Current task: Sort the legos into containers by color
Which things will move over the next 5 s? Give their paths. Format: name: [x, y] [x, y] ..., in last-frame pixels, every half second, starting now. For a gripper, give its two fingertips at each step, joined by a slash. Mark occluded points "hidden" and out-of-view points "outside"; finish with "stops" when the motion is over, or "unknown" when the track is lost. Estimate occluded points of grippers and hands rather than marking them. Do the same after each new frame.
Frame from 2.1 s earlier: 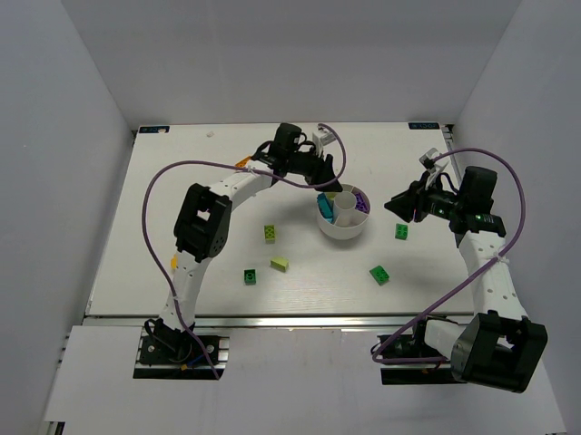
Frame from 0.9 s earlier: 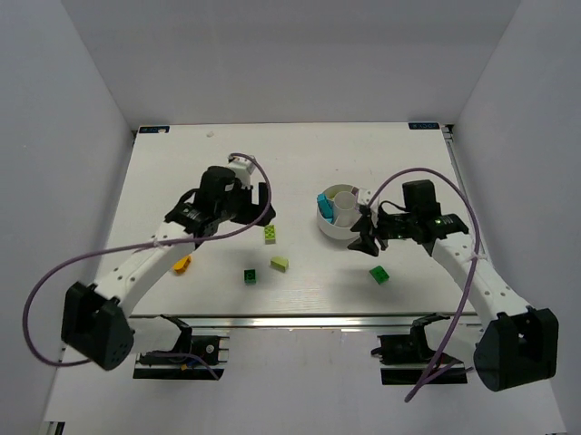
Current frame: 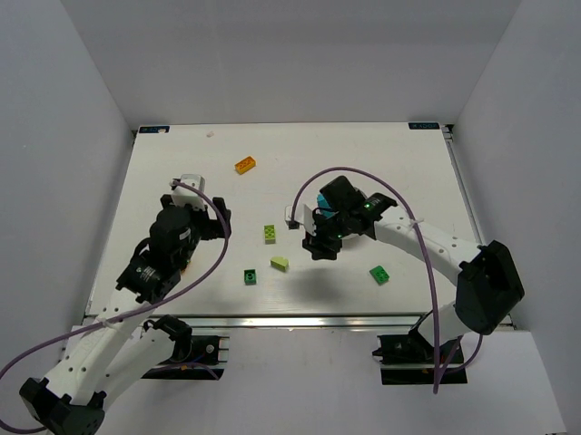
lime sloped lego: [280, 264] [280, 264] [280, 264] hidden [276, 263] [297, 190] [331, 174] [333, 175] [334, 183] [334, 189] [333, 194]
robot's left gripper: [196, 207]/[228, 210] [190, 207]/[223, 208] [181, 207]/[215, 206] [180, 207]/[214, 206] [180, 207]/[214, 206] [197, 206]/[220, 209] [213, 211]/[239, 217] [216, 212]/[242, 219] [216, 212]/[242, 219] [216, 212]/[242, 219] [224, 217]/[251, 225]
robot's right gripper: [312, 258]/[313, 243] [304, 264]/[304, 249] [293, 270]/[297, 248] [275, 270]/[284, 248] [279, 265]/[280, 263] [290, 197]/[293, 190] [338, 173]/[340, 166] [336, 177]/[336, 170] [340, 186]/[339, 179] [341, 191]/[340, 184] [341, 193]/[339, 182]

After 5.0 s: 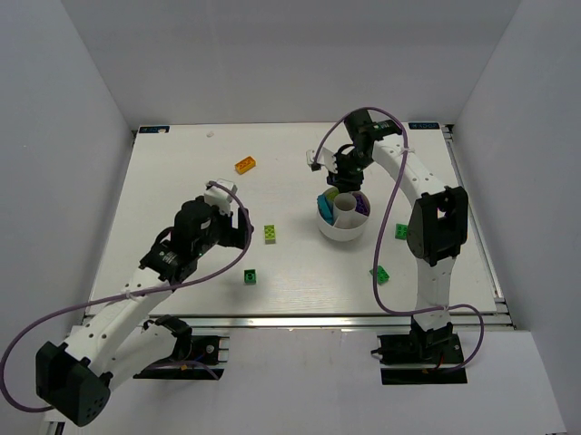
lime rectangular lego: [270, 234] [270, 234] [270, 233] [270, 233] [270, 231] [293, 216] [317, 202] [334, 191] stops
robot's left gripper: [226, 218]/[252, 227] [250, 224]/[271, 228] [254, 226]/[278, 223] [261, 230]/[281, 229] [265, 230]/[276, 229] [307, 187]/[316, 192] [335, 173]/[341, 179] [334, 181]/[341, 187] [335, 175]/[344, 183] [295, 160]/[297, 161] [237, 216]/[261, 226]
robot's right gripper: [341, 193]/[340, 182] [359, 150]/[375, 133] [358, 187]/[376, 176] [368, 187]/[385, 177] [371, 188]/[387, 179] [376, 188]/[390, 180] [379, 187]/[393, 180] [379, 187]/[394, 180] [379, 188]/[394, 180] [373, 210]/[379, 202] [382, 264]/[396, 250]

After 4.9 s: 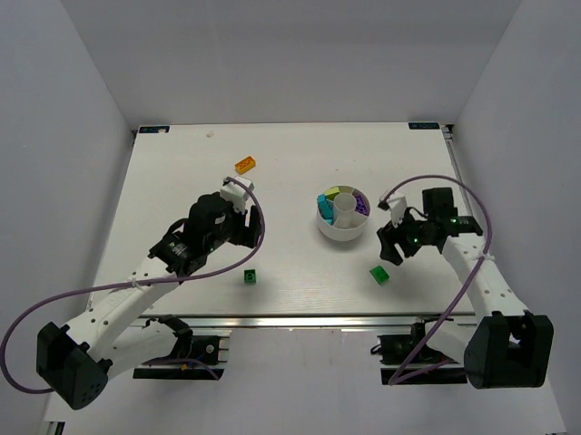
wide green lego: [379, 275] [379, 275] hidden hidden [359, 218] [355, 210] [353, 212] [349, 225] stops
robot's left gripper: [239, 217]/[262, 227] [233, 214]/[258, 223] [233, 214]/[257, 223] [233, 213]/[257, 223] [235, 215]/[259, 224] [235, 215]/[259, 225] [235, 215]/[259, 225] [240, 217]/[263, 227] [252, 251]/[265, 251] [238, 276]/[265, 270] [246, 277]/[257, 275]
robot's right gripper: [381, 256]/[395, 241] [383, 287]/[398, 269] [377, 283]/[387, 271] [375, 269]/[380, 260] [358, 227]/[365, 219] [353, 219]/[361, 211] [352, 218]/[360, 211] [349, 221]/[363, 209] [372, 197]/[388, 189] [386, 199]/[405, 193] [389, 200]/[408, 194]

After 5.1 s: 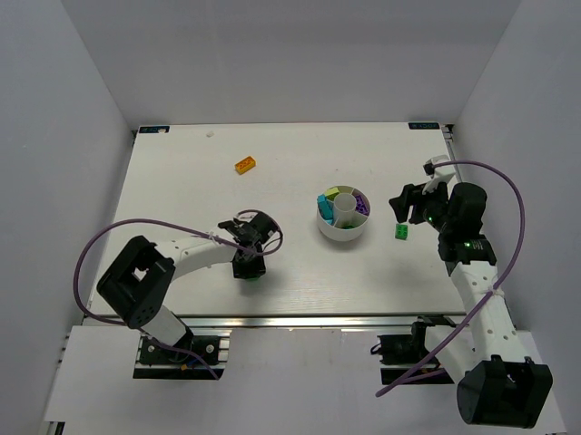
square dark green lego: [251, 275] hidden hidden hidden hidden hidden [342, 222] stops
small green lego: [401, 232] [401, 232] [401, 232] [401, 232] [401, 232] [401, 232] [393, 229] [374, 223] [355, 216] [346, 211] [350, 213]
robot's left gripper: [246, 276]/[257, 274] [293, 250]/[304, 252] [339, 221]/[350, 223] [336, 219]/[348, 220] [338, 219]/[358, 221] [301, 201]/[332, 211] [232, 211]/[267, 219] [213, 219]/[247, 227] stops
robot's right gripper: [391, 199]/[410, 194] [400, 197]/[415, 194] [408, 196]/[424, 194] [410, 197]/[425, 195] [405, 203]/[421, 199] [397, 225]/[416, 223] [396, 232]/[409, 231] [389, 222]/[397, 219] [350, 226]/[355, 218] [346, 218]/[352, 210] [345, 220]/[358, 208]

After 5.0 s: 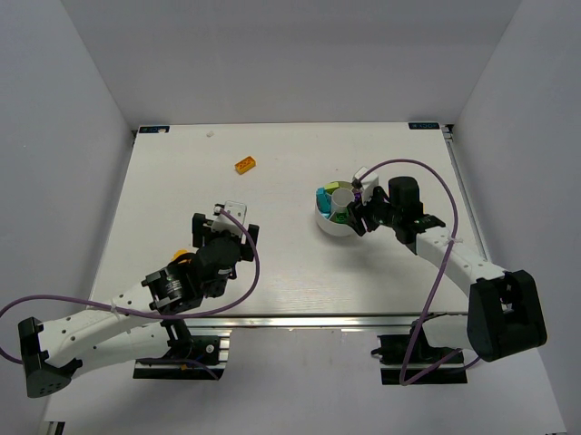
orange rectangular lego: [245, 165] [245, 165] [245, 165] [245, 165] [245, 165] hidden [242, 167] [260, 177] [312, 181] [344, 183] [350, 186]
robot's left gripper: [214, 222]/[248, 229] [222, 225]/[255, 234] [255, 216]/[260, 217] [247, 163]/[270, 169] [244, 161]/[264, 171] [237, 156]/[256, 167] [240, 160]/[251, 166] [260, 172]/[268, 175] [317, 162]/[321, 168] [349, 173]/[352, 179] [354, 179]/[358, 185]
robot's right gripper: [345, 220]/[358, 208] [349, 214]/[363, 202] [369, 187]/[371, 186] [360, 205]/[383, 186] [357, 213]/[377, 192] [357, 214]/[376, 193] [357, 213]/[377, 194] [362, 210]/[378, 195] [380, 197]/[380, 197] [391, 194]/[391, 194] [395, 195]/[395, 195]

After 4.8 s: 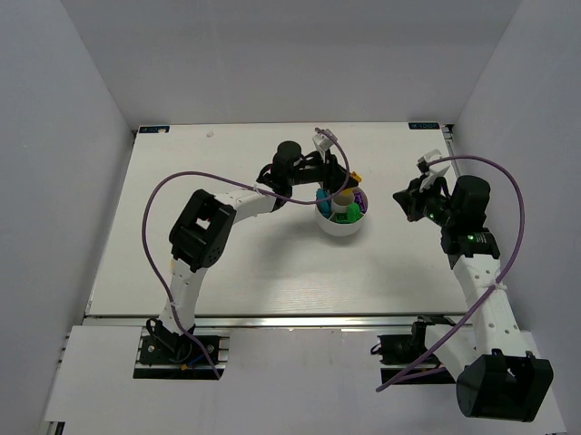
orange rectangular lego: [351, 183] [347, 191] [343, 200] stops
rounded yellow-orange lego: [181, 262] [181, 262] [181, 262] [181, 262] [181, 262] [185, 262] [198, 259] [261, 225] [338, 182] [342, 185] [344, 189]
robot's left gripper: [354, 177]/[358, 183] [351, 178]/[358, 186] [351, 168]/[351, 168] [213, 206]/[242, 199] [170, 251]/[198, 240] [172, 258]/[198, 251] [187, 260]/[202, 256] [263, 209]/[274, 209] [334, 175]/[343, 180] [344, 171]/[354, 177] [344, 177]/[354, 183]
robot's right gripper: [394, 194]/[394, 194] [395, 195]/[395, 195] [386, 201]/[394, 195] [376, 210]/[379, 206] [371, 213]/[378, 206] [371, 212]/[379, 205] [372, 212]/[379, 205] [379, 204]/[379, 204] [396, 194]/[396, 194] [402, 193]/[402, 193] [405, 193]/[405, 193]

